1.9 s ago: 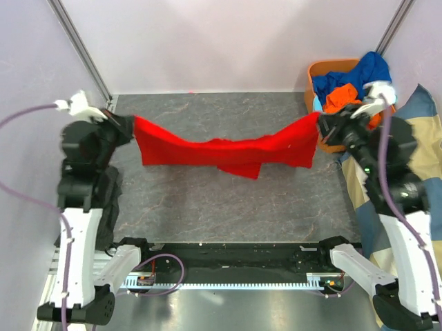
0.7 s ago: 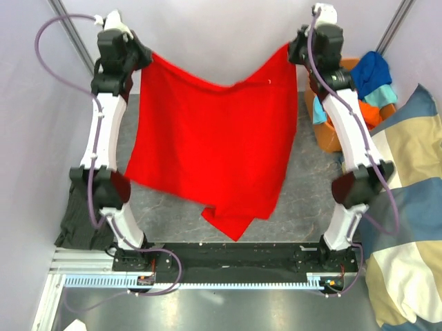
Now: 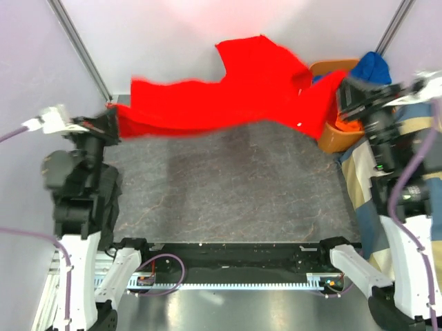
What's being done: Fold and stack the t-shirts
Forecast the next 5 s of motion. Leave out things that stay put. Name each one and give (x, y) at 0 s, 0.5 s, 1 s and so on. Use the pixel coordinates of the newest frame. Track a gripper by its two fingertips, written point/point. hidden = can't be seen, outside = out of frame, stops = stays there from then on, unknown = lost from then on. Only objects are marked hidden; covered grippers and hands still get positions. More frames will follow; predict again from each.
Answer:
red t-shirt: (235, 93) (228, 138) (227, 157) (227, 152) (216, 175) (221, 110) (223, 77) (217, 117) (213, 144) (216, 148) (219, 153)
robot's left gripper: (116, 105)/(116, 105) (150, 166)/(150, 166) (145, 144)/(145, 144) (102, 133)/(102, 133) (130, 108)/(130, 108) (158, 76)/(158, 76) (112, 56)/(112, 56) (154, 167)/(154, 167) (151, 179)/(151, 179) (146, 187)/(146, 187) (149, 189)/(149, 189)
robot's right gripper: (335, 73)/(335, 73) (281, 171)/(281, 171) (287, 155)/(287, 155) (338, 137)/(338, 137) (309, 122)/(309, 122) (284, 72)/(284, 72) (317, 50)/(317, 50) (289, 151)/(289, 151) (287, 171)/(287, 171) (298, 186)/(298, 186) (300, 200)/(300, 200)

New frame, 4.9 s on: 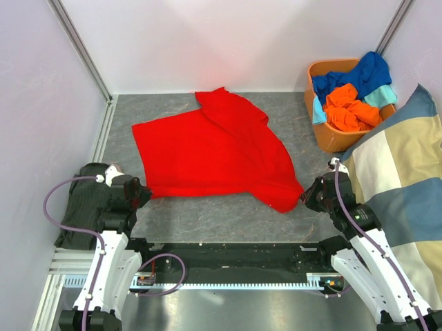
red t-shirt: (218, 152) (221, 157) (221, 159) (221, 159) (221, 159) (222, 158) (228, 155) (237, 153) (242, 153) stops
robot's left gripper: (148, 189)/(148, 189) (150, 193)/(152, 190) (139, 183)/(144, 176) (142, 170)/(153, 153) (145, 160)/(157, 145) (146, 167)/(158, 152) (145, 169)/(158, 154) (144, 171)/(157, 156) (144, 172)/(157, 156) (143, 171)/(157, 157) (157, 160)/(172, 148)
robot's right gripper: (300, 196)/(300, 196) (298, 192)/(314, 200) (294, 167)/(311, 174) (264, 139)/(281, 142) (228, 116)/(240, 114) (232, 121)/(244, 121) (245, 112)/(259, 115) (261, 110)/(275, 117) (270, 120)/(284, 129) (263, 107)/(279, 112) (275, 120)/(294, 125)

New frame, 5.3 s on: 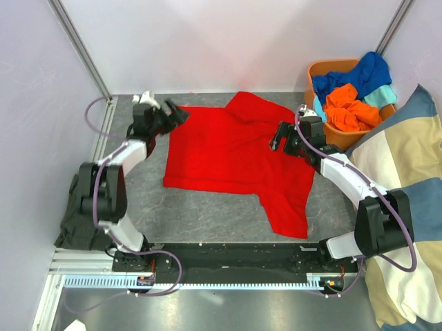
red t-shirt: (243, 154) (243, 154) (243, 154) (242, 153) (240, 153) (238, 153) (237, 153) stops
robot's left gripper: (175, 122)/(190, 113) (204, 115)/(220, 110) (193, 119)/(211, 115) (182, 120)/(199, 115) (173, 119)/(190, 112) (169, 119)/(184, 109) (170, 118)/(184, 107) (167, 116)/(182, 106) (182, 167)/(199, 159) (174, 172)/(191, 163) (174, 171)/(191, 162)
robot's right gripper: (271, 144)/(290, 148) (271, 157)/(291, 161) (271, 162)/(290, 166) (271, 162)/(290, 166) (271, 162)/(290, 166) (271, 163)/(290, 167) (271, 164)/(290, 167) (271, 165)/(290, 168) (272, 172)/(291, 175) stops

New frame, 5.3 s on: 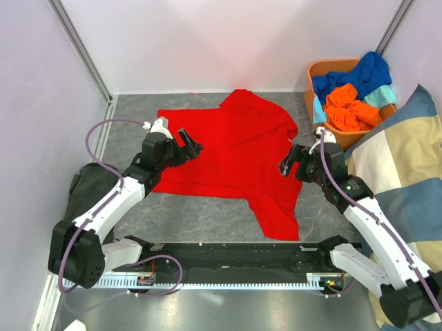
robot's left gripper: (183, 154)/(201, 147) (183, 168)/(201, 161) (182, 172)/(200, 166) (183, 174)/(201, 167) (186, 173)/(204, 166) (188, 138)/(205, 129) (176, 147)/(193, 138) (167, 143)/(184, 134) (163, 140)/(179, 130) (172, 136)/(188, 126) (179, 138)/(195, 128)
robot's right gripper: (279, 165)/(299, 169) (286, 204)/(308, 213) (271, 224)/(295, 230) (273, 228)/(295, 236) (269, 223)/(292, 231) (264, 214)/(288, 221) (267, 213)/(291, 220) (267, 213)/(291, 220) (268, 214)/(292, 221) (271, 226)/(294, 233) (272, 231)/(292, 238)

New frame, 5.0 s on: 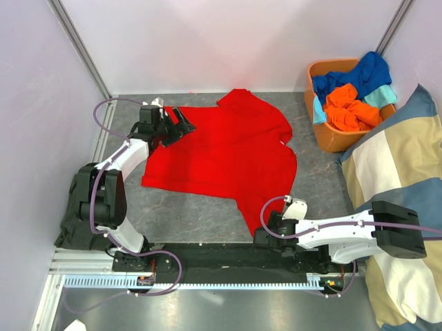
robot's left gripper: (179, 138)/(195, 128) (179, 139)/(195, 129) (179, 139)/(195, 130) (179, 139)/(195, 130) (179, 139)/(194, 130) (160, 163)/(178, 152) (145, 185)/(160, 173) (140, 187)/(152, 176) (138, 186)/(149, 176) (139, 184)/(146, 177) (143, 182)/(145, 180)
robot's right gripper: (272, 231)/(292, 238) (279, 234)/(287, 237) (275, 233)/(287, 238) (274, 235)/(287, 240) (282, 239)/(282, 239) (281, 234)/(281, 234) (281, 230)/(281, 230) stops

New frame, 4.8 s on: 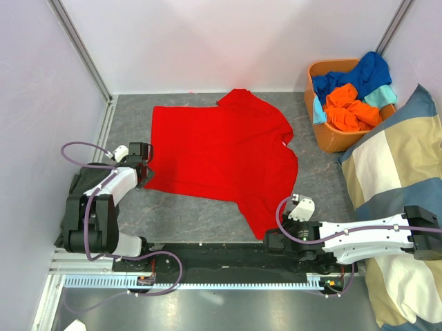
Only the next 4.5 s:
red t-shirt: (227, 157) (227, 155) (227, 154) (225, 149) (224, 145) (223, 142) (223, 140) stops
robot's left gripper: (140, 184)/(147, 177) (144, 180)/(144, 180) (143, 172)/(143, 172) (144, 173)/(144, 173) (144, 161)/(144, 161) (146, 161)/(146, 161) (143, 156)/(143, 156) (144, 153)/(144, 153) (147, 149)/(147, 149) (134, 145)/(149, 129)
robot's right gripper: (281, 229)/(281, 229) (281, 229)/(281, 229) (282, 210)/(282, 210) (288, 183)/(288, 183) (286, 163)/(286, 163) (289, 147)/(289, 147) (291, 142)/(291, 142) (293, 136)/(293, 136) (291, 135)/(291, 135) (291, 124)/(308, 129)

